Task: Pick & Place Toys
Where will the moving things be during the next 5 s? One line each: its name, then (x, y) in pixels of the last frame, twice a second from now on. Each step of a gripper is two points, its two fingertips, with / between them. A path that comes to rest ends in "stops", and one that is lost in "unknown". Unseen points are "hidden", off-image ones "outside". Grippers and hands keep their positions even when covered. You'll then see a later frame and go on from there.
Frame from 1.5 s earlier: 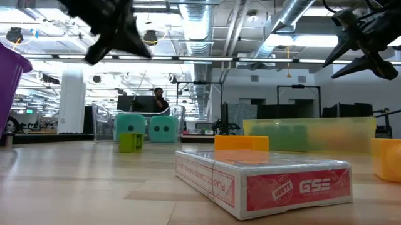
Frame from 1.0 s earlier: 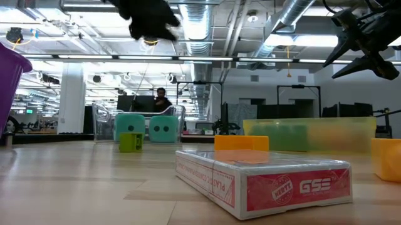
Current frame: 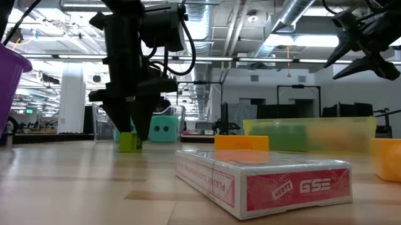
lime green toy block: (131, 142) (170, 93) (209, 43) (236, 9) (236, 8) (236, 6) (237, 5) (237, 2) (238, 1) (238, 2) (244, 13)
robot's left gripper: (129, 140)/(143, 141) (184, 111)/(189, 107) (236, 5)/outside (234, 10)/(236, 3) (234, 9)/(237, 2) (234, 10)/(237, 2) (233, 11)/(235, 3) (233, 10)/(235, 1) (233, 15)/outside (235, 14)/outside (201, 69)/(212, 37)
robot's right gripper: (324, 70)/(333, 80) (323, 69)/(332, 79) (301, 7)/(301, 22) outside/(261, 8) outside/(227, 11) outside/(218, 7) outside/(218, 8) outside/(218, 2) outside/(218, 3) outside/(218, 5) (219, 1)/(219, 11)

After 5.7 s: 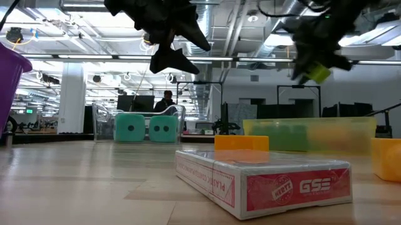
lime green toy block: (317, 72) (332, 85) (346, 98) (355, 114) (353, 133) (353, 141) stops
robot's left gripper: (199, 72)/(209, 51) (205, 67)/(214, 48) (207, 64)/(216, 46) (208, 63)/(216, 46) (210, 62)/(218, 46) (148, 104)/(154, 103) (125, 125)/(125, 125) (138, 125)/(138, 125) (124, 126)/(124, 126) (124, 123)/(124, 123) (162, 76)/(162, 76)
robot's right gripper: (290, 81)/(295, 84) (327, 88)/(333, 89) (337, 111)/(345, 112) (332, 113)/(345, 114) (316, 102)/(334, 107) (295, 60)/(305, 72) (295, 59)/(304, 69) (296, 60)/(303, 69) stops

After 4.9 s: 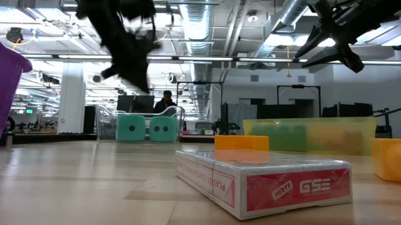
orange toy block: hidden hidden hidden hidden hidden (220, 134) (240, 70) (249, 36) (253, 26) (255, 22) (256, 20)
robot's left gripper: (147, 98)/(147, 98) outside (218, 3)/outside (224, 100)/(249, 81) (239, 139)/(267, 128) (220, 150)/(234, 150) (246, 77)/(255, 69) (252, 39)/(258, 28) (255, 32)/(261, 21) (257, 29)/(263, 17) (258, 28)/(264, 16)
robot's right gripper: (295, 59)/(301, 66) (295, 58)/(301, 66) (293, 55)/(298, 63) (293, 52)/(298, 61) (293, 46)/(296, 56) (294, 44)/(297, 54) (287, 26)/(288, 37) (271, 1)/(270, 21) (247, 2)/(255, 21) (245, 14)/(257, 27) (245, 12)/(254, 25)

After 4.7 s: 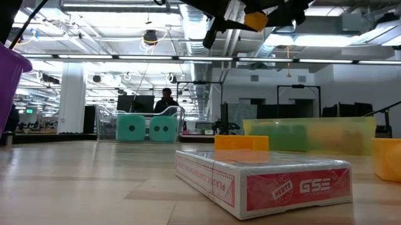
orange toy block: (256, 21) (257, 20) (261, 24) (283, 46) (304, 67) (314, 88) (306, 108) (312, 130) (315, 134) stops
robot's left gripper: (258, 28)/(263, 16) (258, 28)/(263, 17) (259, 26)/(264, 14) (257, 28)/(265, 11) (218, 29)/(231, 12) (189, 21)/(202, 7) (185, 30)/(197, 18) (201, 36)/(213, 20) (202, 36)/(214, 19) (202, 35)/(214, 18) (201, 37)/(212, 22)
robot's right gripper: (245, 13)/(256, 27) (245, 11)/(254, 25) (247, 18)/(256, 27) (249, 16)/(256, 23) (288, 62)/(301, 66) (296, 94)/(314, 98) (290, 112)/(307, 116) (287, 107)/(306, 113) (286, 103)/(306, 110) (294, 70)/(312, 91) (332, 4)/(359, 50)

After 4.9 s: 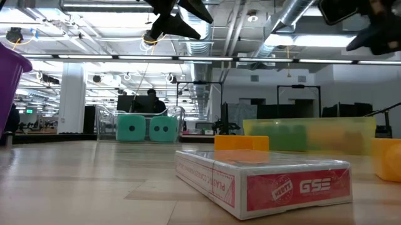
orange toy block: (393, 160) (393, 160) (393, 160) (394, 160) (396, 159) (395, 153) (384, 125) (368, 106) (342, 98) (316, 90) (304, 95)
robot's left gripper: (201, 37)/(212, 22) (201, 37)/(211, 24) (204, 34)/(211, 20) (200, 31)/(206, 17) (200, 31)/(206, 17) (200, 31)/(206, 16) (200, 32)/(206, 16) (199, 32)/(206, 16) (200, 29)/(206, 12) stops
robot's right gripper: (326, 8)/(349, 52) outside (349, 67)/(367, 92) outside outside outside outside (319, 88)/(334, 92) (289, 67)/(301, 67) (286, 79)/(300, 77) (289, 98)/(304, 98)

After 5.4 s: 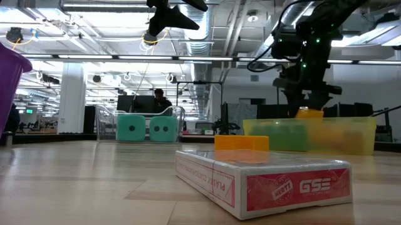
orange toy block: (310, 116) (303, 119) (307, 130) stops
robot's left gripper: (199, 28)/(207, 11) (199, 28)/(207, 11) (199, 28)/(207, 11) (203, 22)/(210, 5) (204, 22)/(210, 5) (204, 22)/(211, 5) (204, 21)/(210, 6) (204, 21)/(210, 6) (206, 16)/outside (209, 3)/outside (210, 1)/outside
robot's right gripper: (292, 119)/(307, 120) (285, 118)/(302, 120) (282, 105)/(300, 110) (287, 53)/(303, 71) (305, 38)/(325, 64) (360, 24)/outside outside outside outside outside outside

